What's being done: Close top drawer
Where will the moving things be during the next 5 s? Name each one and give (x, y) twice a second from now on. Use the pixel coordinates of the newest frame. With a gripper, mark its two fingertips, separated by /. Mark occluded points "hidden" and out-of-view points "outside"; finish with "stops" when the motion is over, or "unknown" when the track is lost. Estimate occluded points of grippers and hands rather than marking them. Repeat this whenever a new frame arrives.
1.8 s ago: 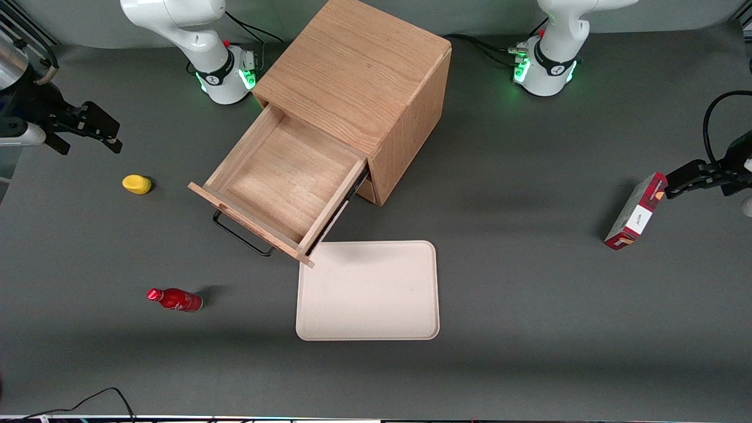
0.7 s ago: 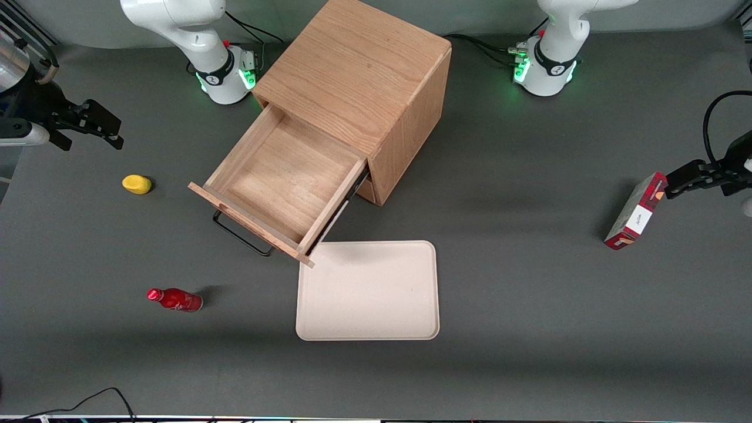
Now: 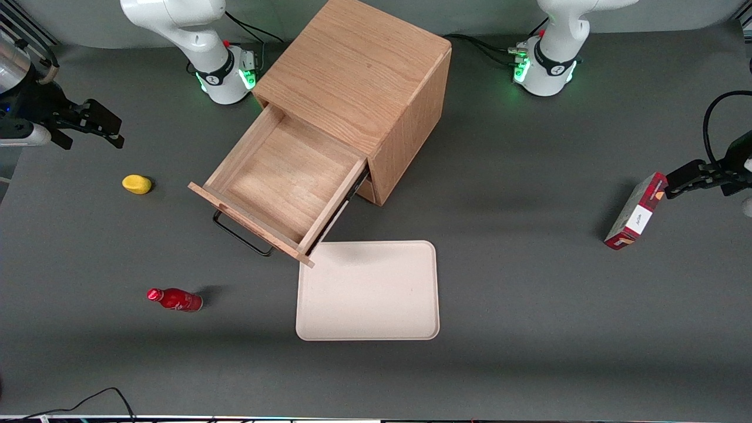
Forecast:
gripper: (73, 146)/(121, 145) (75, 146)/(122, 144) (80, 148)/(126, 146) (75, 140)/(123, 137) (110, 175)/(157, 149) (128, 188)/(169, 152) (128, 193)/(166, 155) (150, 213)/(183, 176) (177, 235)/(205, 202) (189, 253)/(216, 221) (209, 257)/(233, 228)

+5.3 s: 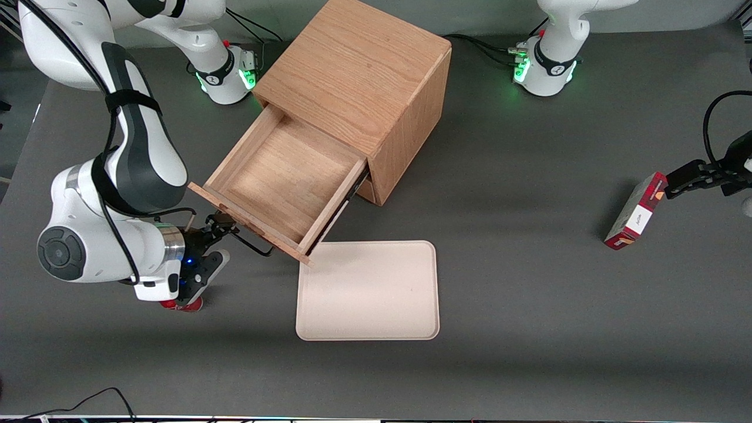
wooden top drawer: (286, 181) (287, 179) (288, 178) (289, 176) (297, 166) (305, 155) (315, 142) (325, 129) (332, 118) (340, 107) (345, 100)
gripper: (211, 259)/(235, 230) (222, 259)/(245, 232) (224, 260)/(247, 233) (229, 254)/(252, 229) (228, 241)/(252, 217) (236, 226)/(260, 203) (245, 210)/(269, 187) (253, 194)/(278, 173) (262, 180)/(288, 159) (268, 167)/(294, 146) (273, 158)/(300, 138)

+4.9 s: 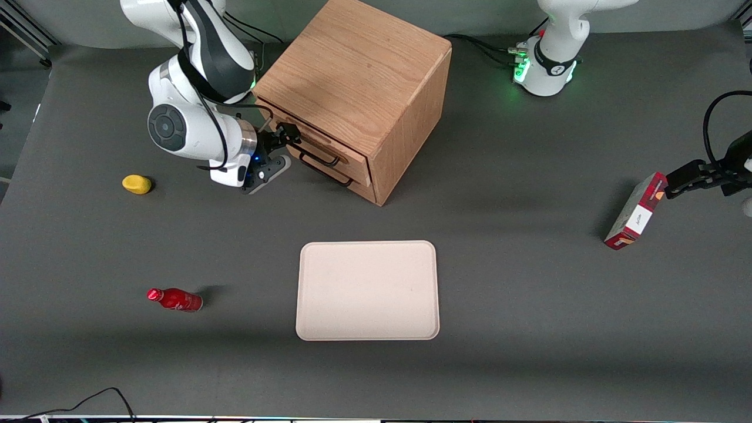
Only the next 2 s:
gripper: (272, 160)/(298, 140) (273, 158)/(300, 138) (274, 161)/(301, 139) (218, 151)/(253, 127) (74, 84)/(122, 73)

